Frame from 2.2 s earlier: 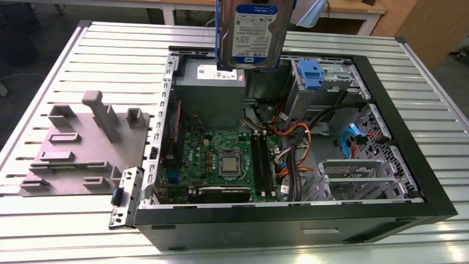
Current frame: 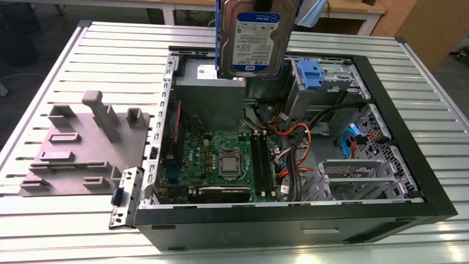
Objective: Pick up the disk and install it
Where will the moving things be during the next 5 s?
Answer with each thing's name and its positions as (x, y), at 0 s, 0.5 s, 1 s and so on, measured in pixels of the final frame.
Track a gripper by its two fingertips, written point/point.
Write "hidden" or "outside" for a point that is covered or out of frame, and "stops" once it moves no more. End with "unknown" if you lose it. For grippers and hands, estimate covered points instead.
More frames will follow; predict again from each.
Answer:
hard disk in blue caddy: (256, 34) (256, 35) (257, 37) (257, 39) (258, 40) (258, 42) (259, 44) (259, 45) (259, 46) stops
gripper: (261, 1)/(264, 12) (262, 3)/(264, 14) (262, 5)/(265, 16) (263, 7)/(265, 18) (263, 9)/(266, 20) (263, 10)/(266, 22) (264, 12)/(266, 23) (264, 13)/(267, 25) (264, 15)/(267, 26) stops

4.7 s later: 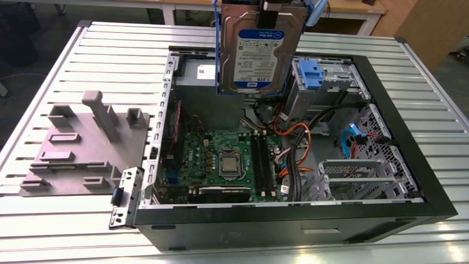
hard disk in blue caddy: (260, 48) (261, 50) (261, 51) (261, 54) (261, 56) (262, 58) (262, 61) (263, 64) (264, 66) (264, 69) (265, 72)
gripper: (265, 17)/(268, 29) (265, 19)/(268, 31) (266, 21)/(269, 33) (266, 23)/(269, 35) (267, 25)/(270, 38) (267, 28)/(270, 40) (268, 30)/(271, 43) (268, 34)/(272, 47) (269, 36)/(272, 50) (270, 39)/(273, 53) (270, 42)/(274, 56)

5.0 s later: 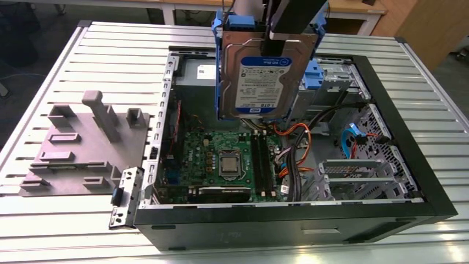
hard disk in blue caddy: (265, 72) (265, 76) (266, 79) (267, 82) (267, 84) (269, 85) (271, 85) (272, 85) (275, 85) (278, 85) (282, 85)
gripper: (270, 42)/(274, 56) (271, 45)/(274, 59) (272, 48)/(275, 63) (272, 52)/(276, 67) (273, 54)/(276, 70) (273, 55)/(277, 70) (273, 55)/(277, 70) (276, 55)/(280, 70) (281, 55)/(285, 70) (285, 55)/(289, 70) (287, 55)/(291, 70)

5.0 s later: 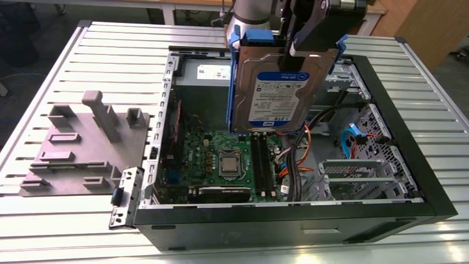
hard disk in blue caddy: (282, 85) (284, 85) (285, 86) (287, 86) (288, 89) (289, 93) (289, 98) (290, 102) (291, 106) stops
gripper: (287, 55)/(291, 70) (288, 55)/(293, 70) (289, 55)/(293, 70) (292, 55)/(296, 71) (292, 58)/(297, 74) (293, 62)/(298, 78) (294, 67)/(299, 83) (295, 71)/(300, 88) (295, 76)/(301, 93) stops

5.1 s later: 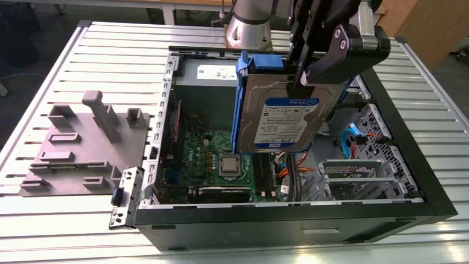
hard disk in blue caddy: (291, 109) (292, 109) (298, 109) (305, 109) (312, 109) (319, 109) (325, 109) (331, 109) (337, 109) (343, 109) (348, 110)
gripper: (296, 78)/(301, 95) (296, 78)/(301, 96) (301, 78)/(306, 96) (308, 79)/(313, 96) (315, 79)/(321, 96) (322, 79)/(328, 96) (327, 79)/(334, 96) (334, 79)/(341, 96) (340, 80)/(347, 97) (346, 80)/(354, 97) (352, 80)/(360, 97)

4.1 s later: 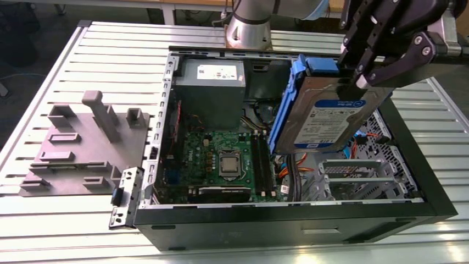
hard disk in blue caddy: (339, 109) (344, 109) (349, 110) (354, 110) (359, 110) (363, 110) (367, 110) (371, 110) (375, 110) (379, 110) (382, 110)
gripper: (341, 80)/(349, 97) (347, 80)/(355, 97) (353, 80)/(361, 97) (358, 80)/(366, 97) (363, 80)/(371, 97) (367, 81)/(376, 97) (371, 81)/(380, 98) (375, 81)/(384, 98) (379, 81)/(388, 98) (383, 81)/(392, 98) (385, 81)/(395, 98)

